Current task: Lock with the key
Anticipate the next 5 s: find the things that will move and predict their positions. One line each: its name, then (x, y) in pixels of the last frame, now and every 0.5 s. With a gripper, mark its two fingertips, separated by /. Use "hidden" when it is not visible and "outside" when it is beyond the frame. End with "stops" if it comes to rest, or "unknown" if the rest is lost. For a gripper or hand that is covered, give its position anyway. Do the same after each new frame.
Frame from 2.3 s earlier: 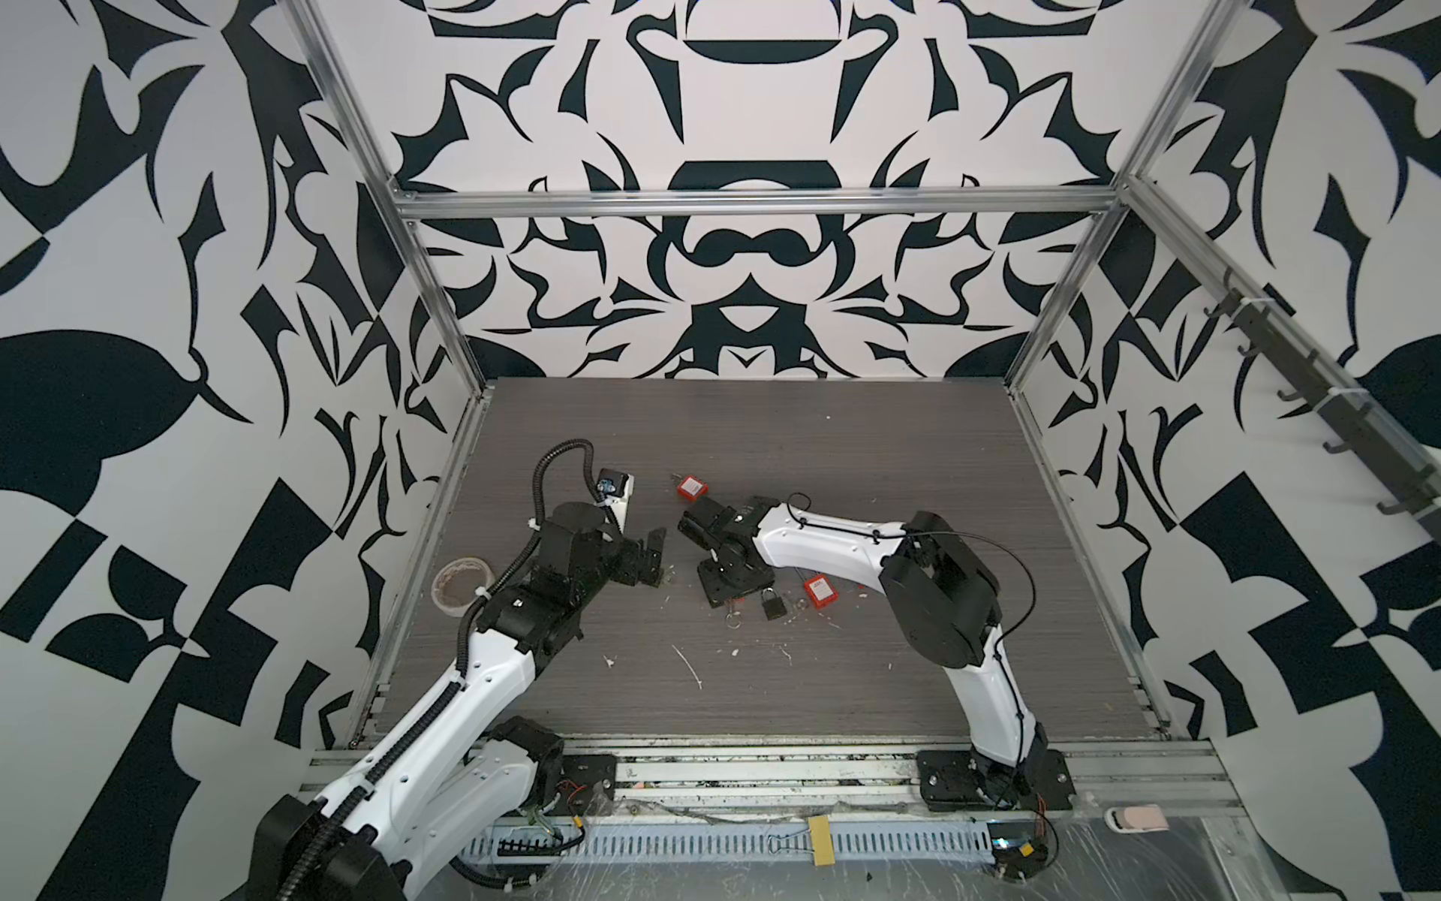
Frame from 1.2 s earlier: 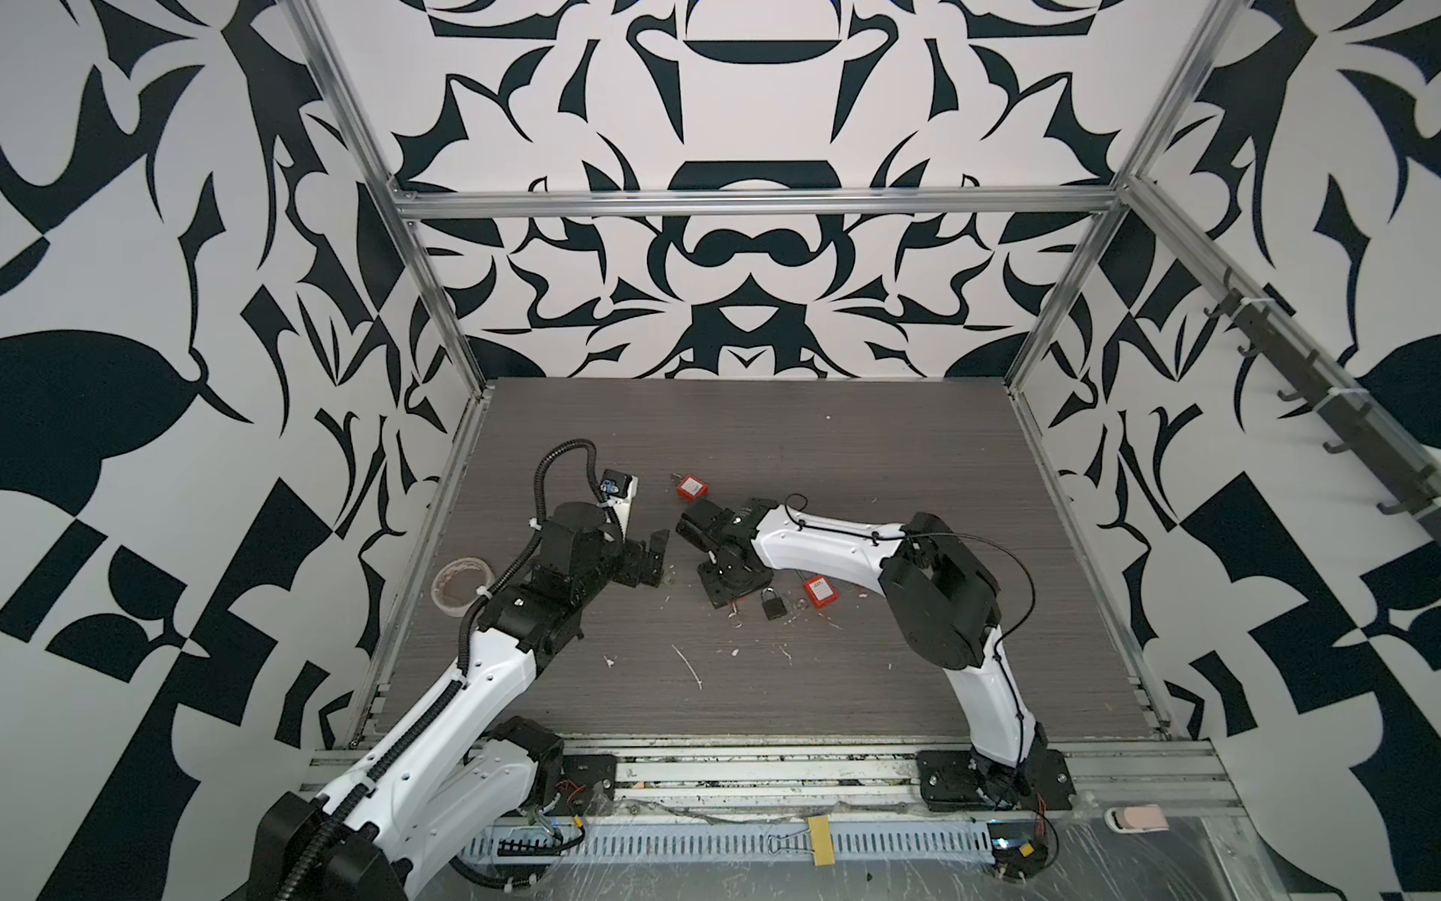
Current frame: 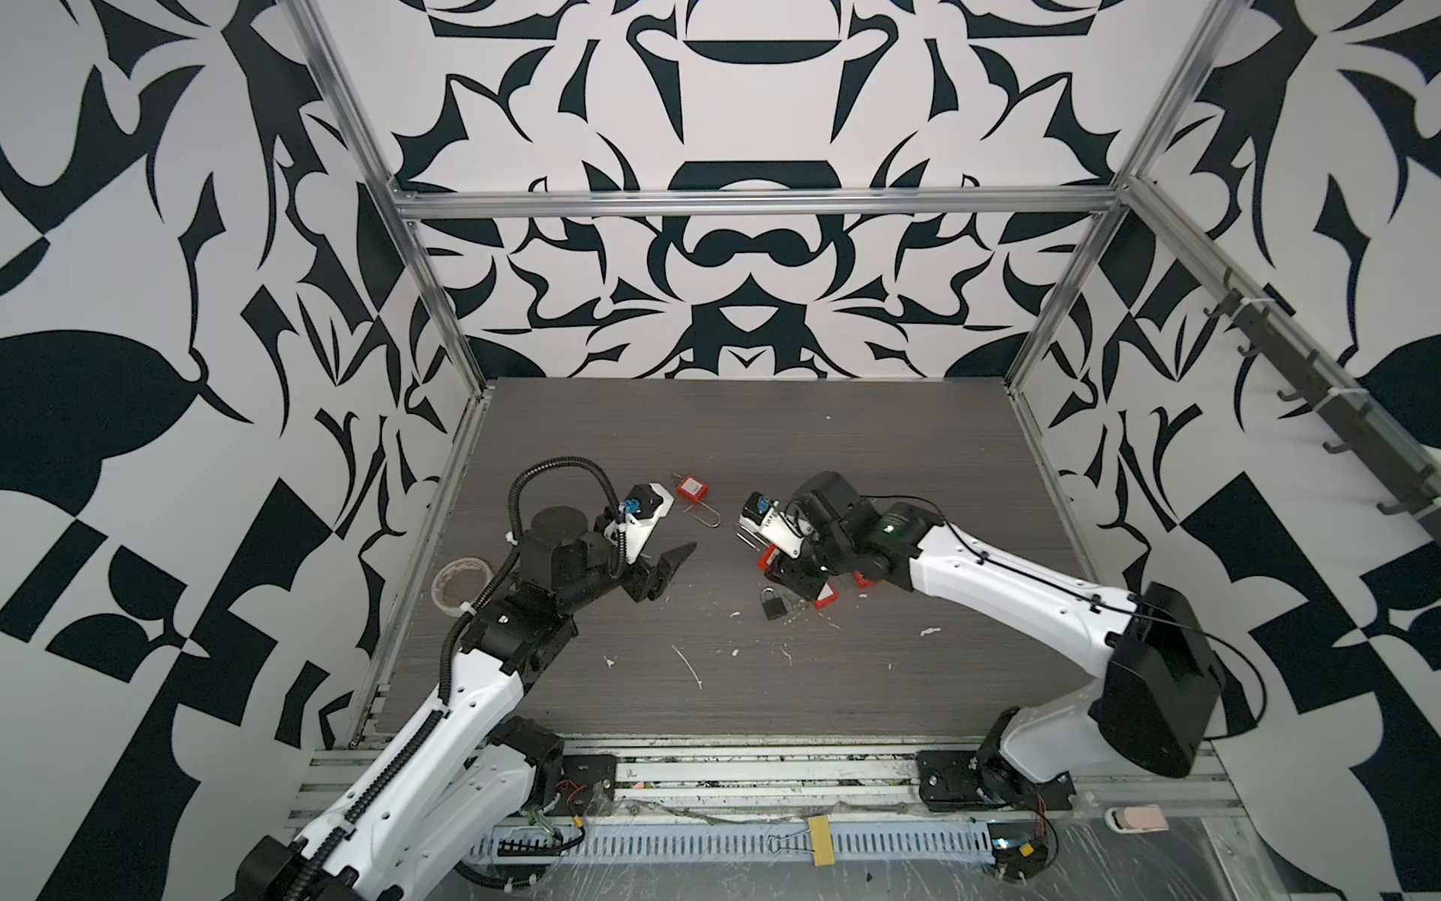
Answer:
red padlock: (770, 559) (773, 571) (775, 580) (773, 580) (773, 583) stops
robot's left gripper: (662, 511)/(694, 544) (701, 544)/(713, 581) (715, 545)/(722, 575) (728, 557)/(731, 576) (736, 575)/(737, 578) (738, 574)/(739, 580) (741, 579)/(741, 581) (745, 585)/(746, 586) (748, 588)/(748, 589) (756, 590)/(756, 591) (761, 590)/(761, 591)
robot's right gripper: (766, 576)/(777, 556) (775, 584)/(780, 561) (777, 598)/(779, 574) (775, 601)/(776, 576) (777, 605)/(776, 580) (778, 604)/(777, 579) (782, 609)/(779, 573) (785, 600)/(781, 568) (783, 604)/(781, 591) stops

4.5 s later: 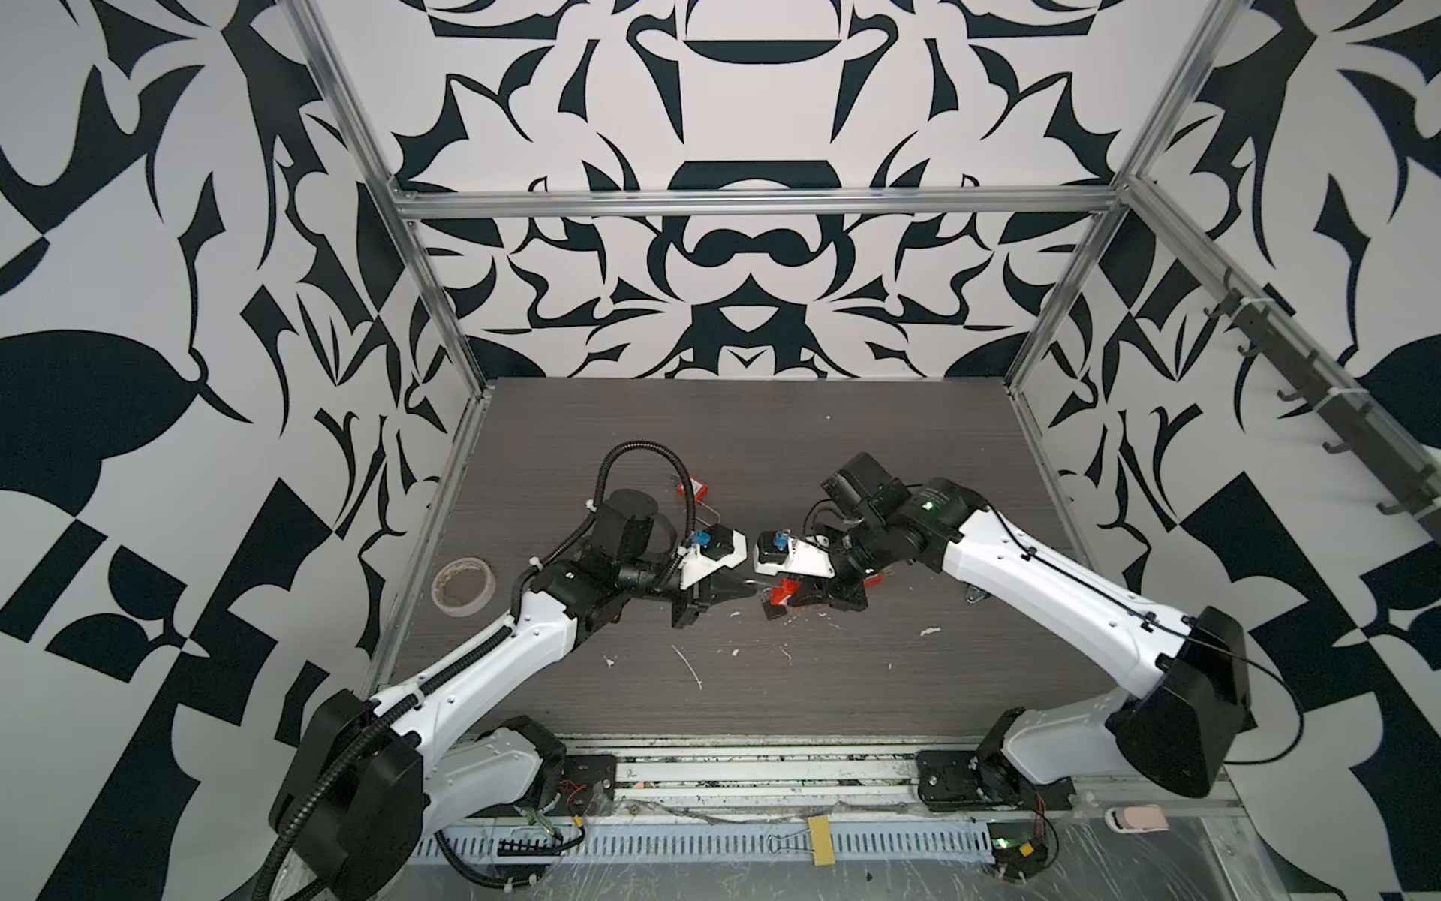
robot's right gripper: (785, 603)/(784, 590) (781, 603)/(779, 590) (785, 601)/(783, 587) (789, 605)/(788, 592) (790, 610)/(787, 585) (827, 616)/(826, 591) (812, 597)/(813, 573) (817, 597)/(818, 570) (819, 605)/(818, 589) (818, 596)/(818, 595) (819, 593)/(818, 592)

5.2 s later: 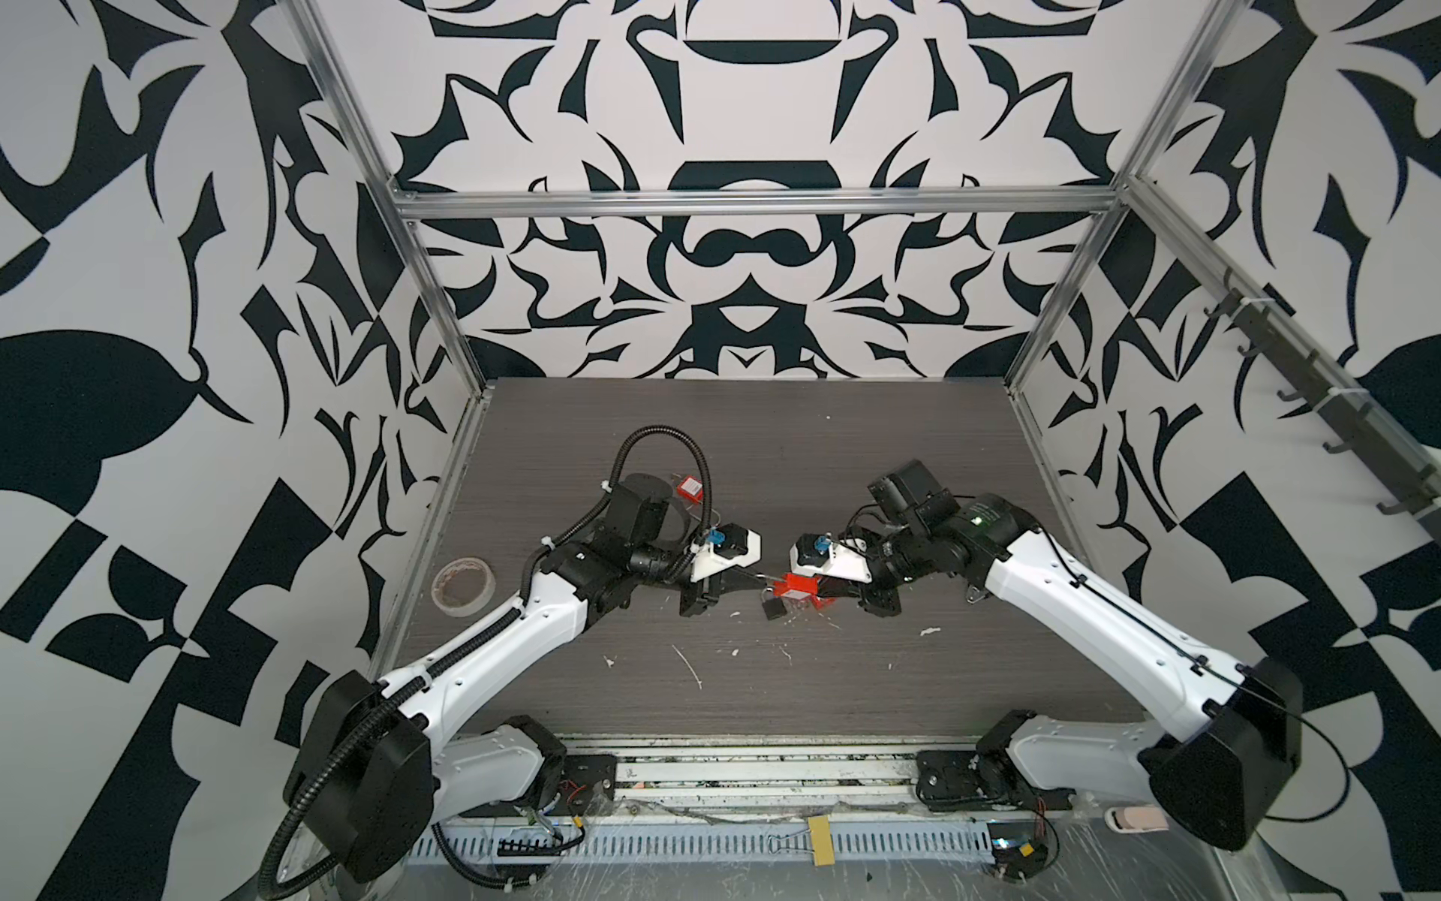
red padlock: (795, 586) (778, 559) (773, 532) (765, 537) (756, 551) stops
robot's left gripper: (763, 579)/(763, 580) (748, 560)/(748, 561) (751, 514)/(751, 514) (748, 522)/(748, 522) (737, 537)/(737, 537) (736, 541)/(737, 543) (741, 531)/(744, 539) (736, 501)/(745, 515) (713, 486)/(729, 507) (671, 485)/(708, 521) (649, 478)/(692, 508)
robot's right gripper: (819, 592)/(819, 591) (844, 602)/(844, 600) (851, 563)/(851, 562) (831, 554)/(832, 553) (809, 546)/(809, 545) (793, 548)/(794, 548) (787, 552)/(788, 551) (780, 552)/(782, 552) (764, 542)/(783, 533) (762, 542)/(781, 529) (758, 555)/(779, 544)

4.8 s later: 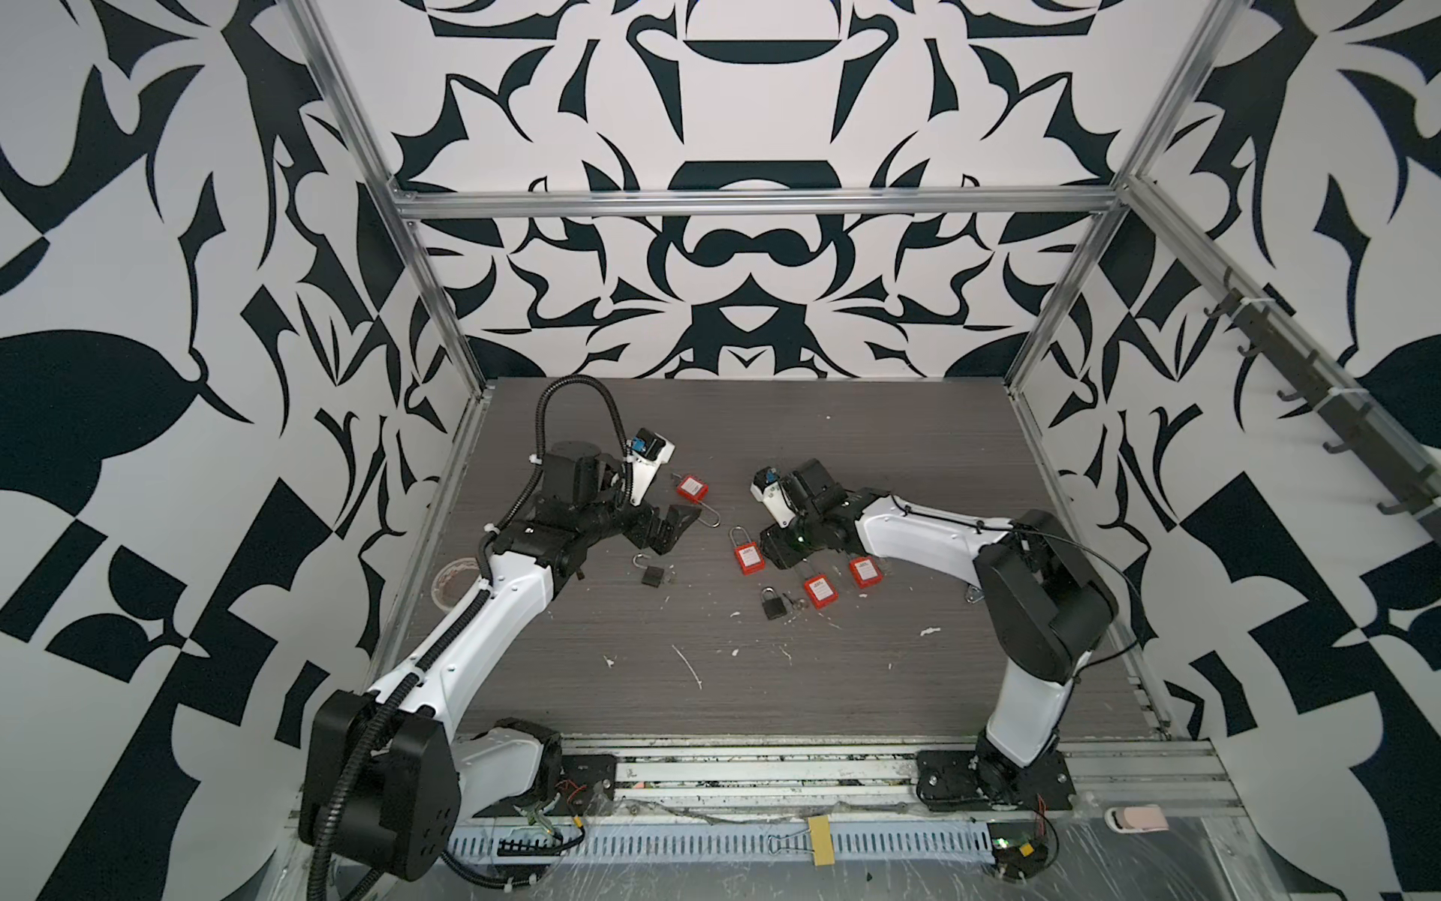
black padlock: (653, 574) (653, 574) (653, 574) (653, 574) (653, 574) (653, 574) (653, 574) (709, 539) (760, 537) (780, 557) (787, 563)
robot's left gripper: (655, 478)/(697, 511) (647, 483)/(690, 512) (642, 485)/(686, 510) (573, 474)/(625, 474) (566, 477)/(617, 474) (569, 483)/(621, 482) (576, 483)/(627, 485) (626, 473)/(657, 499) (695, 500)/(705, 535) (750, 521)/(750, 559) (769, 536)/(767, 560)
robot's right gripper: (761, 551)/(782, 539) (756, 566)/(776, 557) (719, 564)/(737, 549) (661, 586)/(677, 564) (643, 583)/(656, 561) (645, 588)/(657, 564) (649, 585)/(656, 570) (696, 559)/(700, 543) (763, 553)/(764, 535) (784, 578)/(784, 559) (786, 582)/(786, 563)

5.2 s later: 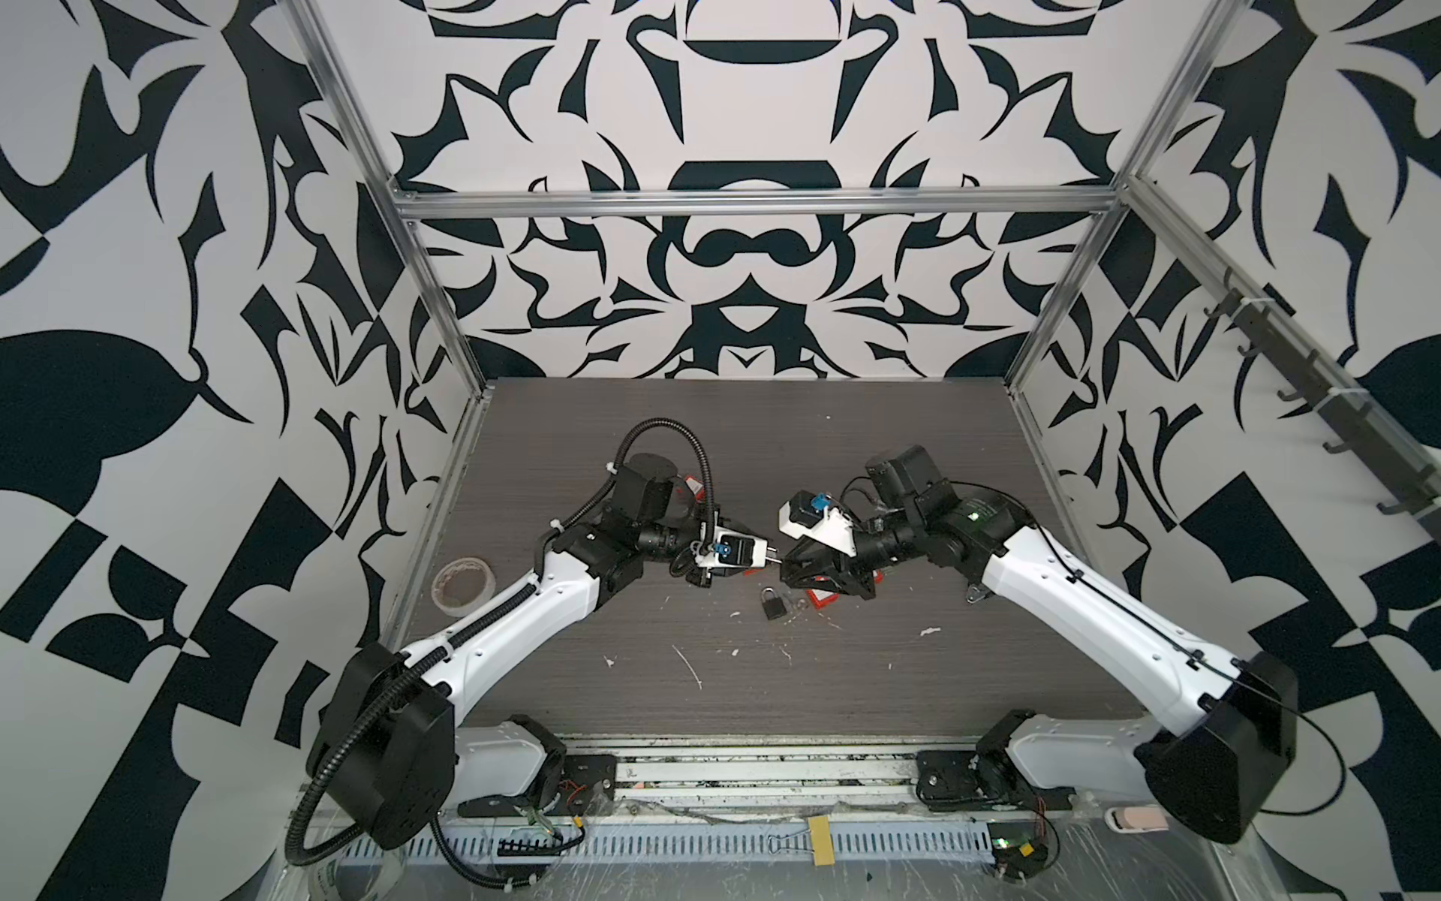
robot's left gripper: (772, 542)/(770, 560) (772, 556)/(771, 558) (779, 553)/(779, 555) (785, 555)/(785, 557) (784, 558)/(784, 560) (778, 545)/(776, 562) (775, 556)/(774, 561) (777, 557)/(776, 558) (785, 562)/(784, 563) stops
robot's right gripper: (787, 582)/(786, 563) (788, 583)/(788, 562) (816, 580)/(818, 543) (804, 565)/(806, 548) (796, 564)/(796, 556) (793, 568)/(794, 559) (794, 568)/(794, 559) (792, 564)/(793, 556) (796, 572)/(797, 564) stops

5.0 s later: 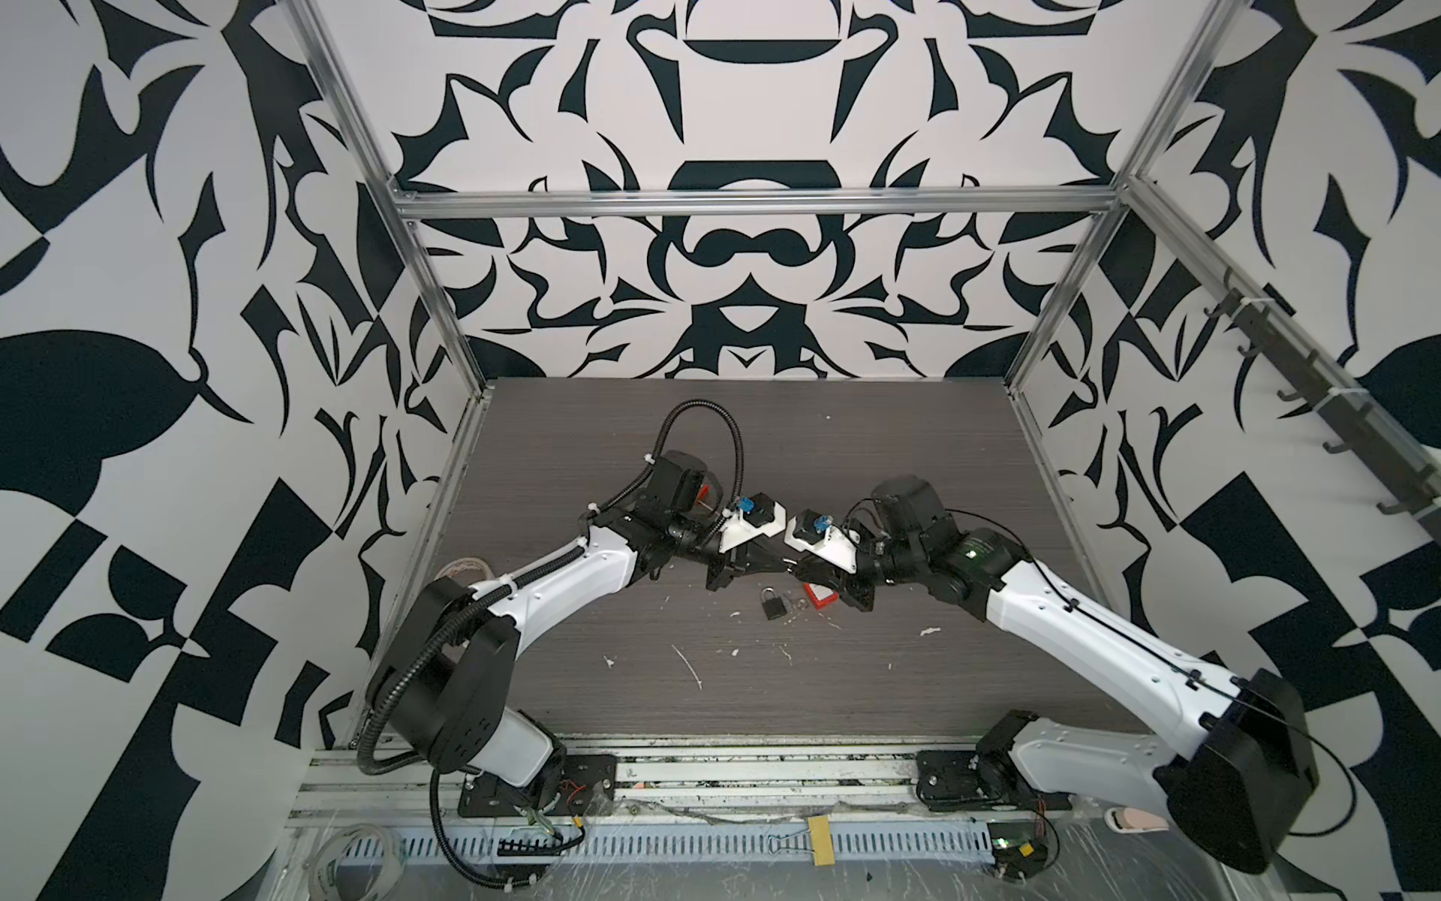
robot's left gripper: (791, 567)/(791, 569) (793, 568)/(793, 569) (801, 565)/(801, 567) (796, 577)/(796, 578) (795, 578)/(795, 579) (794, 577)/(794, 578) (795, 574)/(794, 575) (791, 557)/(791, 558) (799, 531)/(799, 532) (786, 535)/(786, 536) (778, 546)/(778, 546)
robot's right gripper: (794, 575)/(796, 568) (794, 575)/(796, 568) (796, 576)/(801, 548) (833, 584)/(838, 560) (827, 585)/(829, 574) (825, 592)/(827, 580) (826, 590)/(826, 589) (850, 598)/(850, 598) (869, 594)/(869, 594) stops

